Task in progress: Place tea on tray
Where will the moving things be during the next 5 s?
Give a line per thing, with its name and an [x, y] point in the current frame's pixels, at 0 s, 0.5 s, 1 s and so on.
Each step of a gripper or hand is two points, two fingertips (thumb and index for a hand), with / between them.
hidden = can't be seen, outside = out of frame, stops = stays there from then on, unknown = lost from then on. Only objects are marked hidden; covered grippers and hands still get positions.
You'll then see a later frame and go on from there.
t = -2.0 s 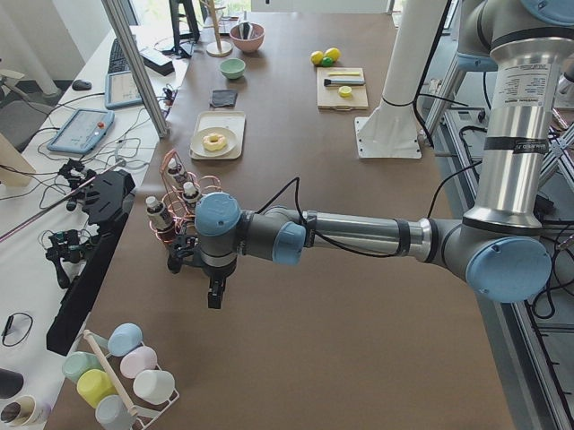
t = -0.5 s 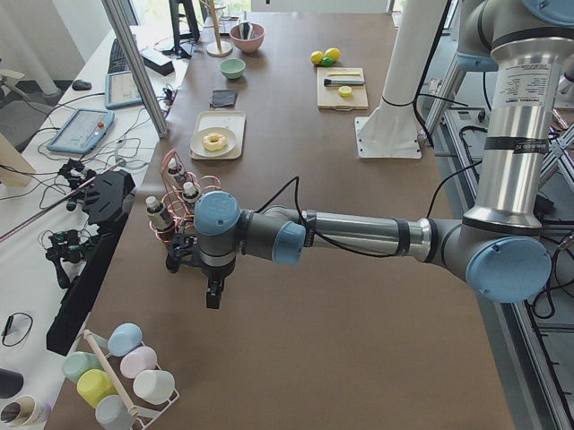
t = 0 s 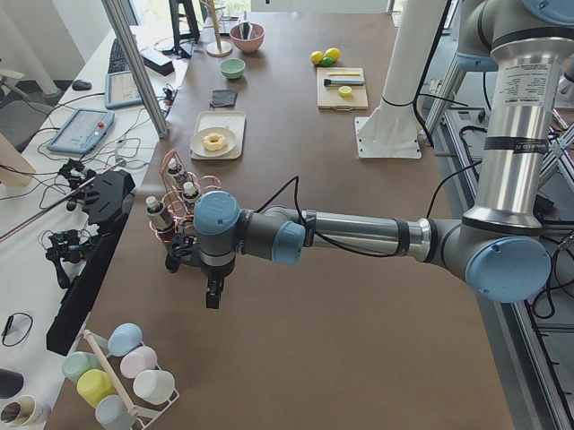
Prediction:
robot's left gripper: [215, 303]/[222, 271] [215, 303]/[221, 271] [214, 301]/[220, 269] [214, 299]/[220, 267] [214, 297]/[220, 265] [214, 268]/[223, 240] [211, 227]/[224, 202] [210, 208]/[224, 186] [208, 197]/[220, 175] [208, 191]/[221, 173] [195, 190]/[209, 172]

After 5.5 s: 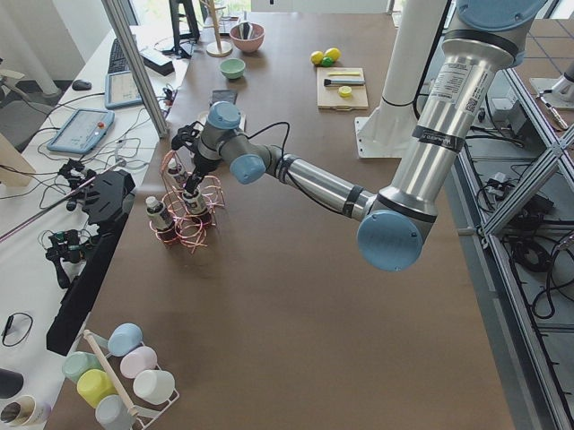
tea bottle with white cap: [196, 205] [196, 205] [196, 205] [196, 205] [196, 205] [196, 205] [191, 199] [186, 193] [187, 182] [191, 170] [217, 151]
robot's left gripper: [184, 195]/[198, 177] [181, 196]/[192, 178] [182, 195]/[192, 178] [184, 193]/[193, 179] [185, 193]/[192, 181] [185, 194]/[191, 184] [183, 188]/[187, 181] [170, 182]/[174, 174] [171, 160]/[175, 153] [183, 142]/[187, 135] [209, 130]/[213, 123]

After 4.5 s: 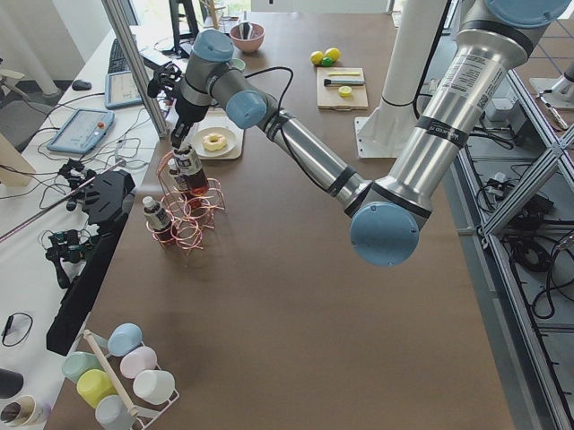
tea bottle with white cap: [191, 169] [219, 150] [247, 130] [269, 115] [280, 110] [283, 110] [283, 113] [283, 116] stops
robot's left gripper: [184, 141]/[189, 134] [212, 129]/[216, 122] [243, 111]/[245, 105] [264, 95]/[265, 90] [278, 91]/[279, 86] [282, 91]/[283, 87] [281, 95]/[283, 91] [279, 99]/[280, 94] [278, 100]/[280, 96] [277, 103]/[280, 93] [268, 99]/[272, 86]

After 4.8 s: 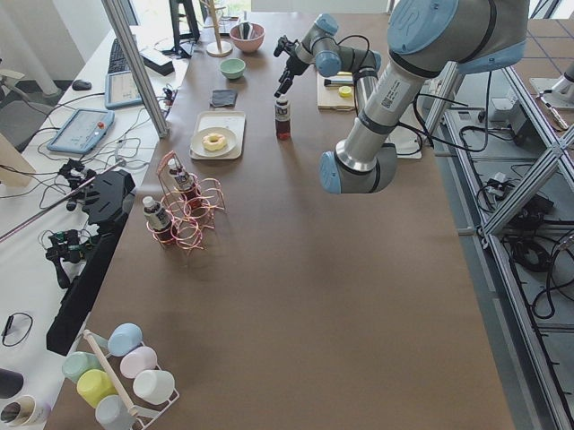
robot's left gripper: [276, 98]/[280, 85] [252, 111]/[256, 96] [240, 137]/[245, 122] [230, 167]/[232, 150] [215, 208]/[221, 186] [204, 242]/[213, 216] [204, 248]/[213, 221] [204, 251]/[212, 225] [203, 254]/[212, 227] stops
robot's right gripper: [269, 3]/outside [266, 7]/[266, 1] [257, 15]/[257, 9] [254, 31]/[255, 25] [257, 54]/[258, 47] [272, 80]/[272, 71] [276, 86]/[276, 76] [278, 92]/[278, 81] [279, 102]/[277, 89] [278, 102]/[277, 92] [279, 102]/[278, 95]

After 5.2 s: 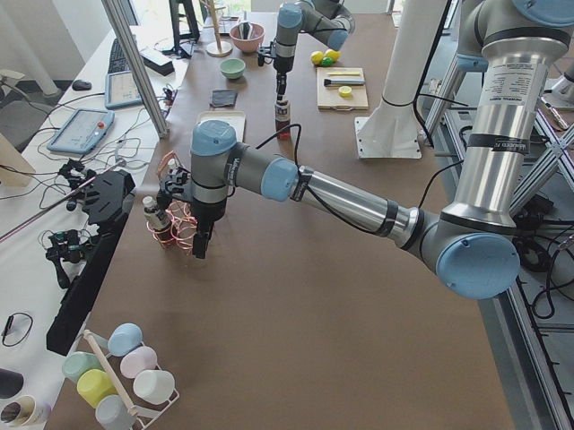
tea bottle with white cap: [283, 118] [282, 117] [282, 115] [264, 104] [244, 91] [234, 94] [225, 98] [217, 102] stops
robot's left gripper: [201, 257]/[209, 230] [201, 257]/[209, 230] [201, 257]/[209, 230] [201, 257]/[209, 230] [198, 253]/[207, 226] [190, 249]/[200, 223] [185, 249]/[195, 223] [180, 250]/[191, 225] stops
robot's right gripper: [280, 103]/[279, 95] [281, 103]/[281, 96] [281, 100]/[280, 95] [267, 81]/[268, 77] [241, 73]/[241, 69] [220, 80]/[222, 76] [215, 82]/[216, 78] [212, 85]/[213, 80] [211, 86]/[213, 78] [209, 80]/[212, 69] [220, 57]/[223, 45]

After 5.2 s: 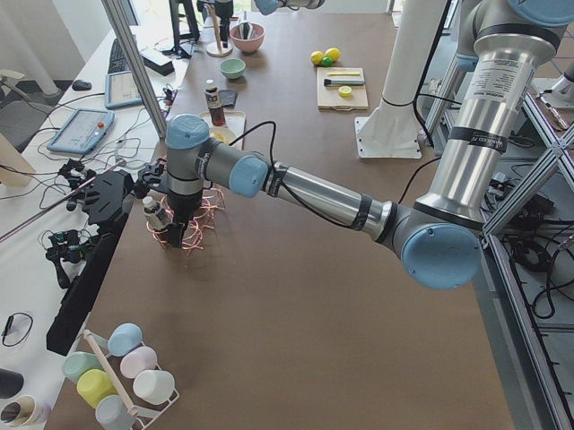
human hand: outside outside outside outside [302, 428]/[297, 412] [301, 428]/[301, 412] [300, 427]/[304, 412] [306, 428]/[309, 413] [313, 428]/[314, 414] outside outside
robot's left gripper: [178, 246]/[189, 221] [179, 247]/[191, 222] [184, 251]/[195, 225] [201, 269]/[209, 241] [218, 303]/[227, 272] [226, 313]/[233, 280] [227, 316]/[233, 283] [226, 316]/[232, 283] stops
robot's right gripper: [232, 44]/[233, 31] [260, 21]/[256, 10] [278, 4]/outside outside outside outside outside stops

